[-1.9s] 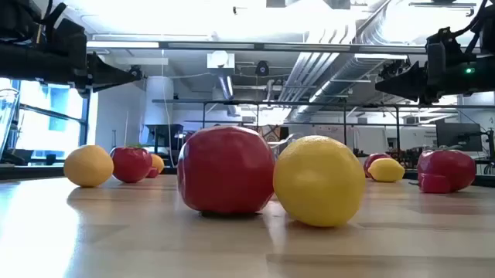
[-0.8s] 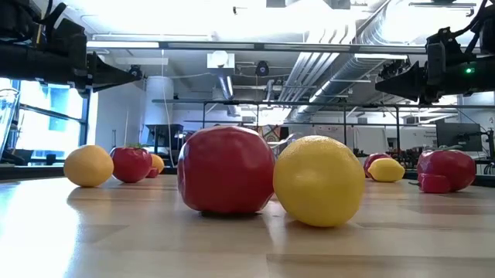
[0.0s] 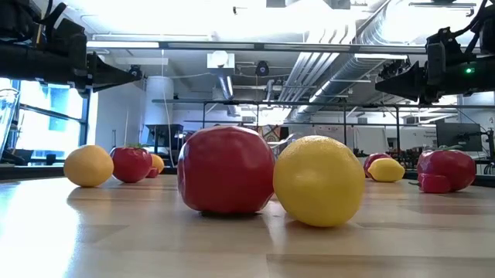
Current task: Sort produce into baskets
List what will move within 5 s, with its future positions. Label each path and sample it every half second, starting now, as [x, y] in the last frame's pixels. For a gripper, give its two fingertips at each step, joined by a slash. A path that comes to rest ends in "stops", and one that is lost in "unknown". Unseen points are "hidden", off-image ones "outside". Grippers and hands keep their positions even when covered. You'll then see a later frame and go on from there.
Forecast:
robot's left gripper: [134, 79]/[134, 79] [134, 79]/[134, 79] [134, 78]/[134, 78] [134, 78]/[134, 78] [134, 77]/[134, 77] [134, 65]/[134, 65] [136, 61]/[136, 61] [139, 74]/[139, 74] [140, 64]/[140, 64] stops
robot's right gripper: [375, 89]/[375, 89] [375, 89]/[375, 89] [375, 89]/[375, 89] [375, 87]/[375, 87] [373, 85]/[374, 86] [360, 107]/[370, 109] [353, 122]/[358, 120] [363, 124]/[363, 130] [412, 133]/[402, 137] [440, 177]/[421, 172] [440, 187]/[421, 181]

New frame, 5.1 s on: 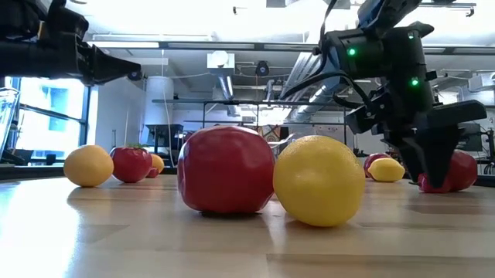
red strawberry: [434, 183] [435, 183] [337, 141] [261, 120] hidden hidden hidden hidden hidden hidden hidden
robot's left gripper: [141, 68]/[141, 68] [141, 68]/[141, 68] [141, 67]/[141, 67] [141, 63]/[141, 63] [141, 63]/[141, 63] [141, 63]/[141, 63] [141, 62]/[141, 62] [141, 62]/[141, 62] [141, 61]/[141, 61] [141, 60]/[141, 60] [143, 83]/[143, 83]
robot's right gripper: [439, 187]/[423, 182] [433, 185]/[425, 183] [329, 145]/[327, 145] [252, 120]/[256, 121] [259, 149]/[264, 149] [265, 157]/[269, 157] [265, 157]/[274, 158] [264, 134]/[266, 133] [279, 110]/[279, 110] [298, 113]/[298, 113] [304, 119]/[304, 119]

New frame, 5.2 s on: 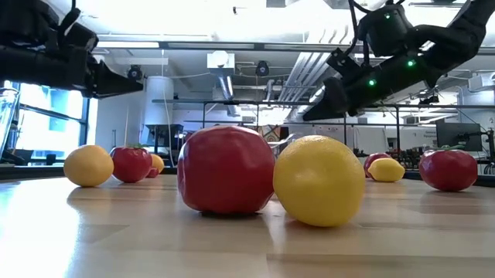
red tomato with green stem: [131, 164] [131, 164] [131, 164] [131, 164] [131, 164] [131, 164] [131, 164] [131, 164] [132, 164] [120, 145] [90, 95]
robot's left gripper: [143, 89]/[143, 89] [144, 94]/[144, 94] [140, 85]/[140, 85] [143, 100]/[143, 100] [147, 100]/[146, 97] [152, 97]/[151, 92] [149, 112]/[146, 110] [141, 128]/[136, 127] [133, 147]/[124, 153] [133, 161]/[125, 166] [132, 149]/[125, 150]
robot's right gripper: [303, 119]/[303, 119] [302, 125]/[302, 125] [295, 106]/[295, 106] [297, 110]/[297, 110] [298, 118]/[298, 118] [296, 117]/[296, 117] [289, 113]/[289, 113] [290, 121]/[290, 121] stops

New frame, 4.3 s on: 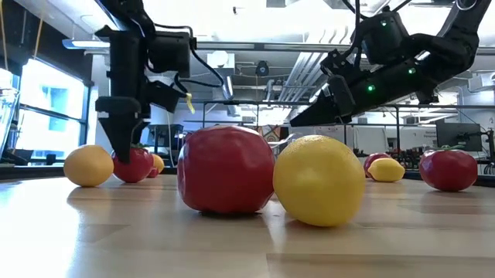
red tomato with green stem: [132, 164] [102, 115] [72, 65] [43, 15] hidden hidden hidden hidden hidden hidden hidden
robot's left gripper: [134, 158]/[124, 163] [130, 160]/[123, 163] [140, 109]/[131, 102] [45, 28]/outside outside outside outside outside outside outside outside

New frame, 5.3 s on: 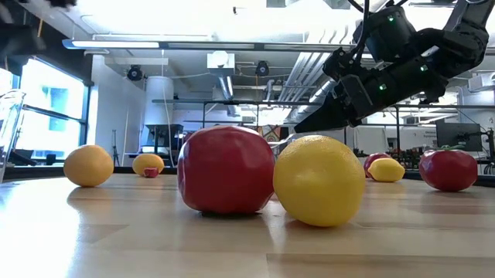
robot's left gripper: outside outside [169, 63]/[145, 41] [183, 110]/[171, 106] [182, 123]/[181, 125] [160, 118]/[160, 118] [154, 119]/[154, 119] [152, 142]/[146, 144] [153, 155]/[144, 161] stops
robot's right gripper: [296, 131]/[296, 131] [291, 122]/[291, 122] [290, 123]/[290, 123] [289, 121]/[289, 121] [289, 120]/[289, 120] [287, 113]/[287, 113] [287, 112]/[287, 112] [287, 116]/[287, 116] stops

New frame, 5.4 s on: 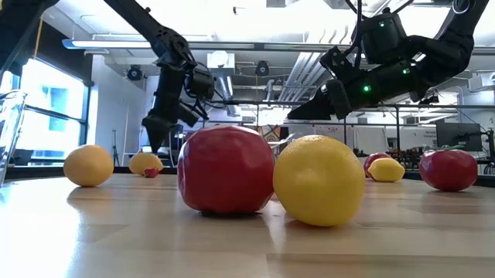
yellow lemon: [145, 164] [145, 164] [142, 164] [136, 164] [133, 164] stops
robot's left gripper: [158, 148]/[155, 151] [157, 146]/[158, 151] [149, 153]/[151, 163] [148, 152]/[149, 162] [140, 149]/[142, 159] [141, 129]/[142, 134] [140, 141]/[143, 142] [140, 145]/[148, 145] [134, 156]/[144, 154] [132, 160]/[141, 158] [134, 162]/[140, 160]

